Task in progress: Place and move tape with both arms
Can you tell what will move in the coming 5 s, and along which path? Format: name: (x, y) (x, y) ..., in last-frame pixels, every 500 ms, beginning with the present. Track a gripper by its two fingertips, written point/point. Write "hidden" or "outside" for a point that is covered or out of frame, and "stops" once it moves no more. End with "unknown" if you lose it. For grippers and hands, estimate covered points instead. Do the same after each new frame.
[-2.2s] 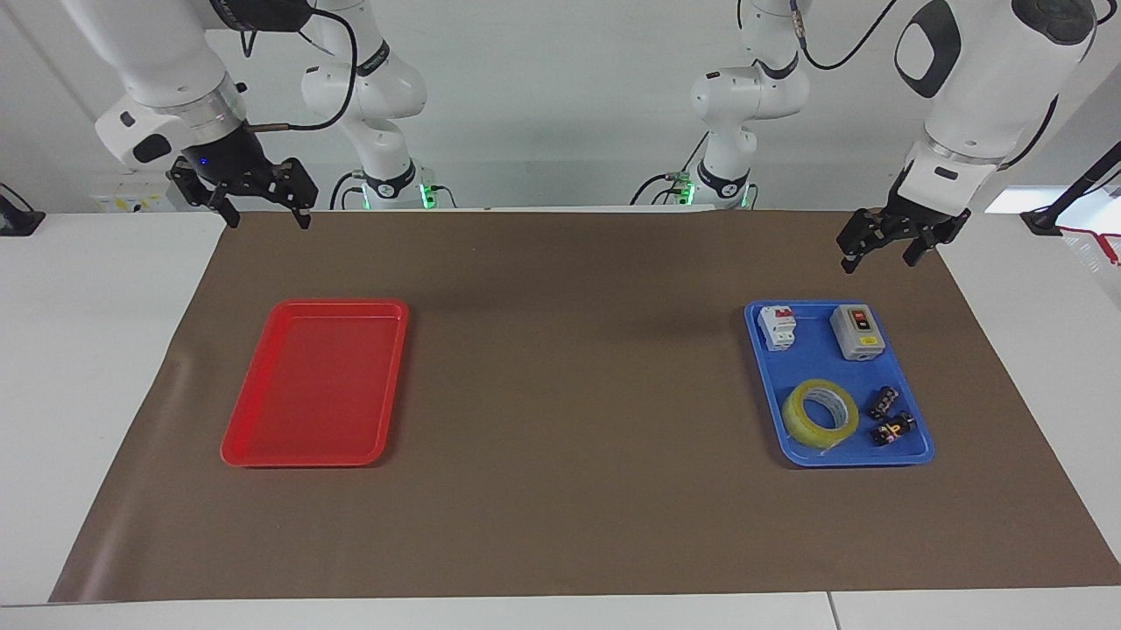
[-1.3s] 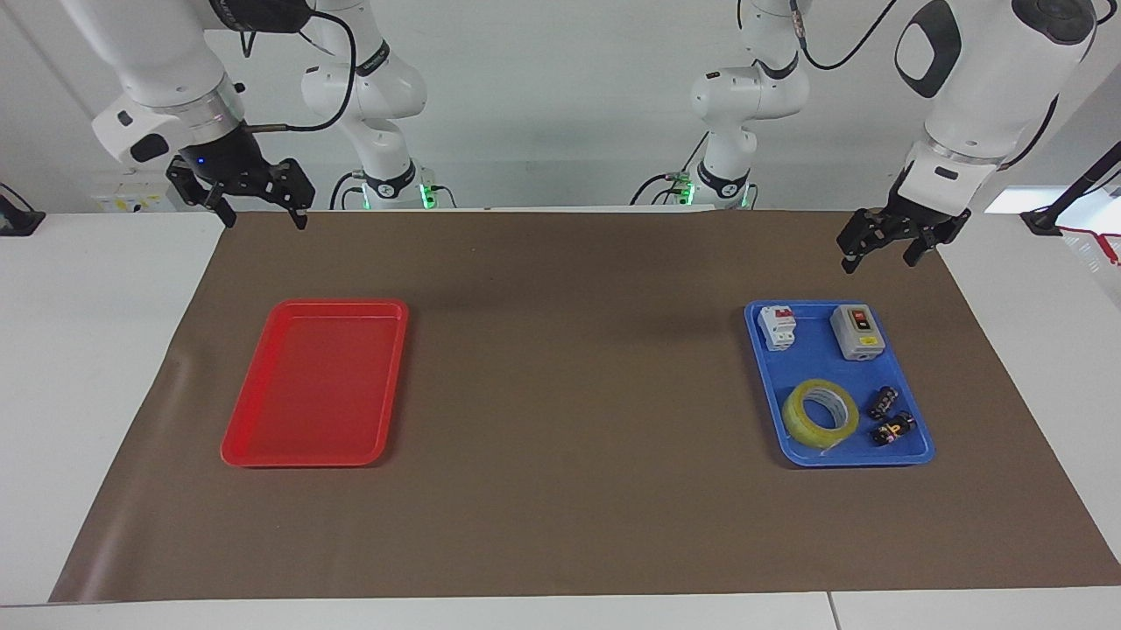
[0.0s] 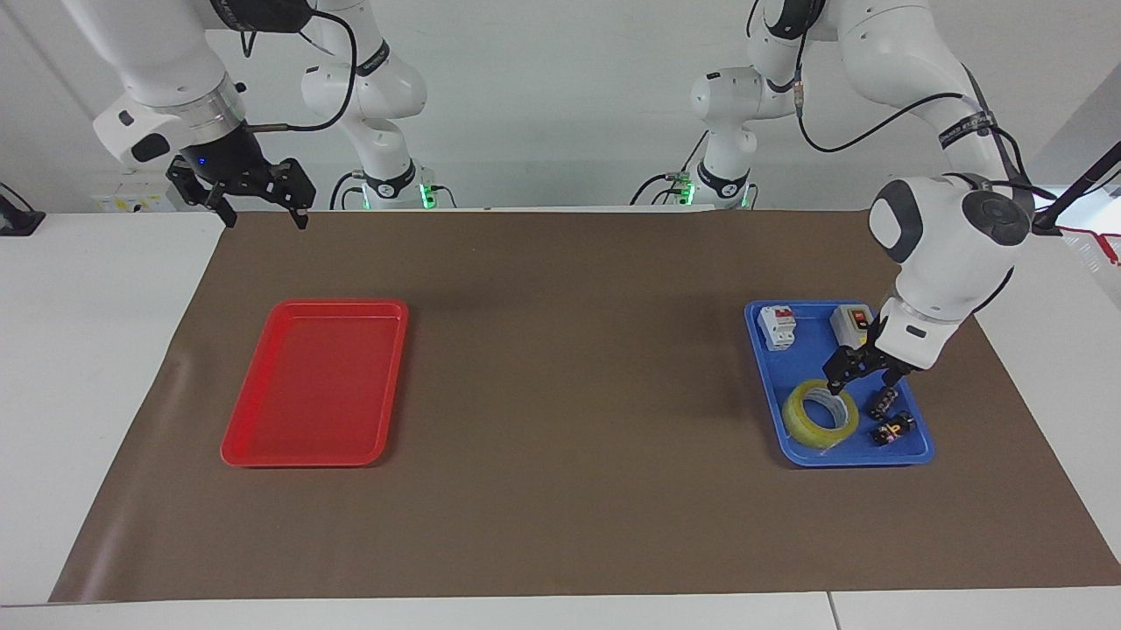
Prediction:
yellow tape roll: (820, 413) (820, 413) (820, 413) (823, 408) (822, 388) (690, 382) (579, 368) (547, 363) stops
robot's left gripper: (838, 389)/(888, 381) (831, 410)/(875, 401) (828, 412)/(859, 406) (842, 410)/(852, 408) (855, 385)/(866, 383) (714, 379)/(725, 376) (592, 363)/(602, 360) (565, 361)/(575, 359) (558, 360)/(579, 356) (600, 366)/(649, 356) (723, 359)/(776, 346)
robot's right gripper: (234, 221)/(300, 224) (234, 221)/(300, 223) (234, 221)/(300, 223) (236, 221)/(302, 223) (236, 221)/(302, 223) (235, 221)/(301, 223) (234, 221)/(300, 224) (232, 221)/(298, 224) (232, 221)/(298, 224) (236, 227)/(303, 229) (355, 281)/(417, 276)

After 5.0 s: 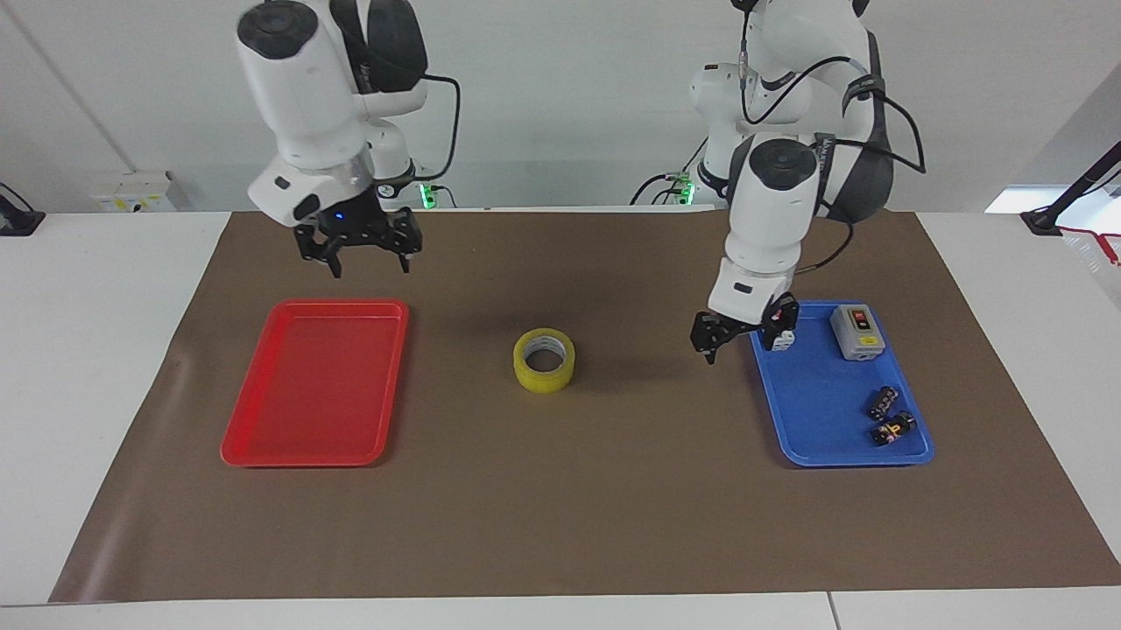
yellow tape roll: (543, 360) (543, 360) (543, 360) (543, 360) (518, 360) (482, 359) (367, 371) (319, 375) stops
robot's left gripper: (713, 360)/(765, 347) (810, 325)/(864, 315) (850, 284)/(904, 276) (852, 276)/(905, 267) (857, 267)/(910, 258) stops
robot's right gripper: (340, 273)/(403, 269) (456, 339)/(510, 330) (502, 367)/(549, 358) (502, 367)/(547, 357) (505, 375)/(521, 371) (458, 373)/(470, 371) (319, 384)/(332, 382) (284, 389)/(297, 386) (293, 384)/(305, 382) (291, 387)/(310, 383) (261, 368)/(318, 366)

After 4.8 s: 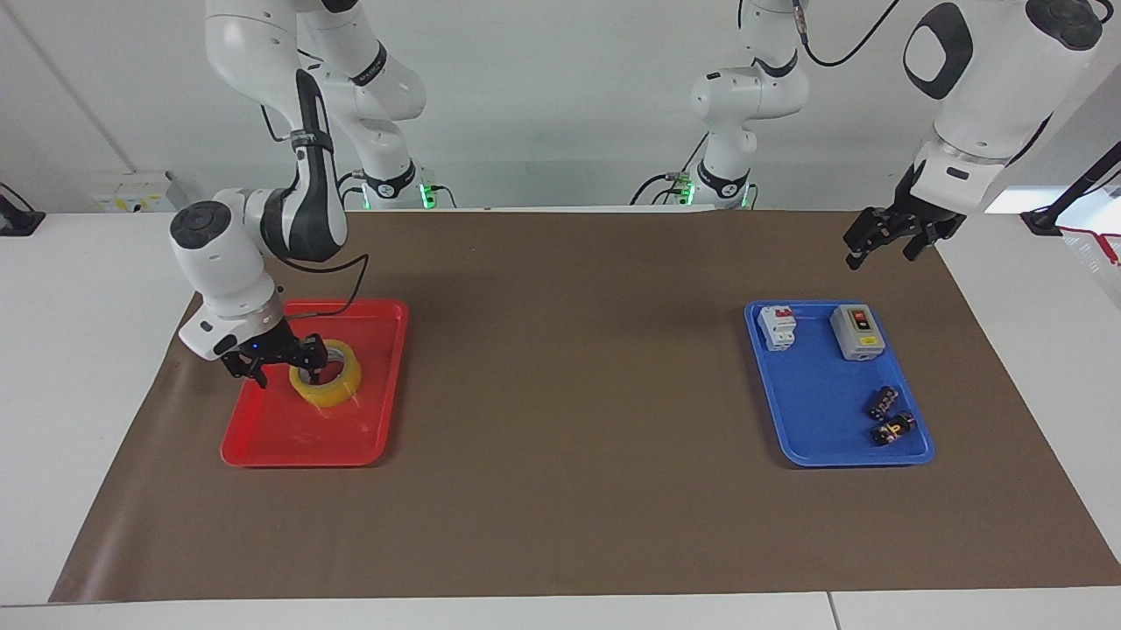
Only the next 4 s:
robot's right gripper: (266, 385)/(313, 380) (252, 325)/(312, 330) (224, 217)/(289, 225) (230, 213)/(294, 221) (230, 202)/(295, 208) stops

